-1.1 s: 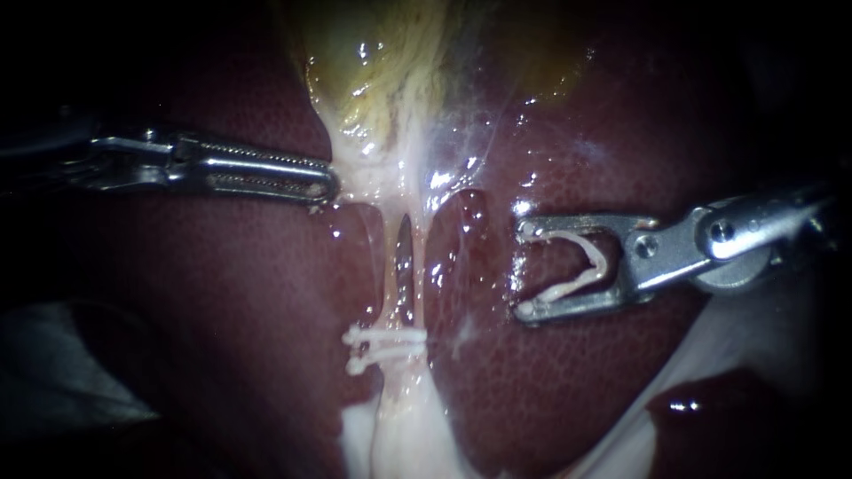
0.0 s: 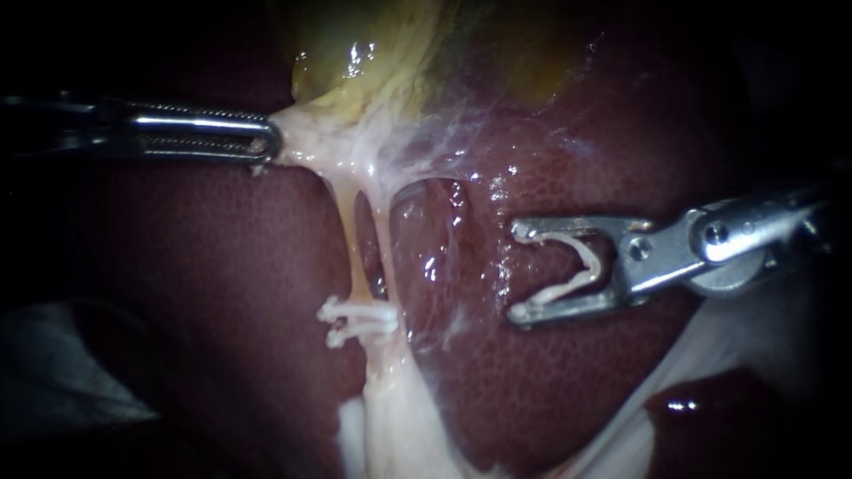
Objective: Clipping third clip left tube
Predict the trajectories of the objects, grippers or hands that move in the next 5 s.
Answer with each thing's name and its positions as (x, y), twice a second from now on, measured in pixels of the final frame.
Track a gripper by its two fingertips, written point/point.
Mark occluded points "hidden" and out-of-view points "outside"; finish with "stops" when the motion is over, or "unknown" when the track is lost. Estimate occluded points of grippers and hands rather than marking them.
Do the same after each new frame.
white surgical clip: (558, 270) (493, 278) (422, 287) (412, 278) (419, 281) (432, 280) (411, 278) (394, 271) (369, 266) (354, 259) (352, 253)
right gripper: (514, 229)/(510, 315) (450, 241)/(441, 321) (386, 254)/(374, 330) (379, 246)/(366, 317) (388, 248)/(373, 321) (395, 249)/(383, 321) (374, 248)/(363, 319) (359, 241)/(346, 309) (332, 238)/(321, 304) (314, 238)/(307, 292) (306, 242)/(302, 276)

